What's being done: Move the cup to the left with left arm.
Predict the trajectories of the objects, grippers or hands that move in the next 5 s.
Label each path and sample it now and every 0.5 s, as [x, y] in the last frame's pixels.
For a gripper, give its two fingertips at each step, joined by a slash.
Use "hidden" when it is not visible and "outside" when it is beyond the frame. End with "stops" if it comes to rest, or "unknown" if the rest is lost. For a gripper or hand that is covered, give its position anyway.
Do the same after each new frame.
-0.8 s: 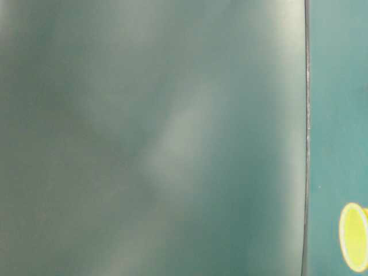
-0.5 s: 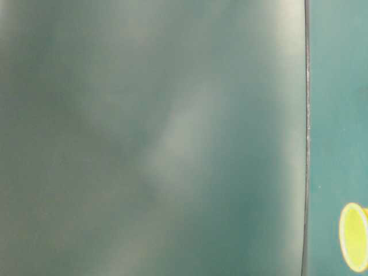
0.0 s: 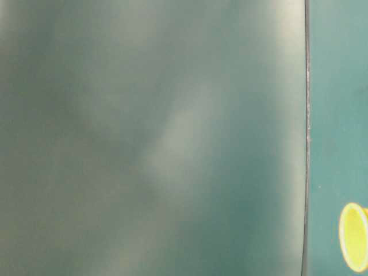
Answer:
yellow plastic cup: [357, 237] [357, 237] [357, 237] [357, 235] [357, 233] [357, 230] [351, 225] [346, 265] hidden hidden hidden
black gripper: outside outside outside outside [365, 222]/[367, 258] [365, 218]/[367, 253] [358, 215]/[367, 242] [351, 266]/[367, 275] outside outside outside

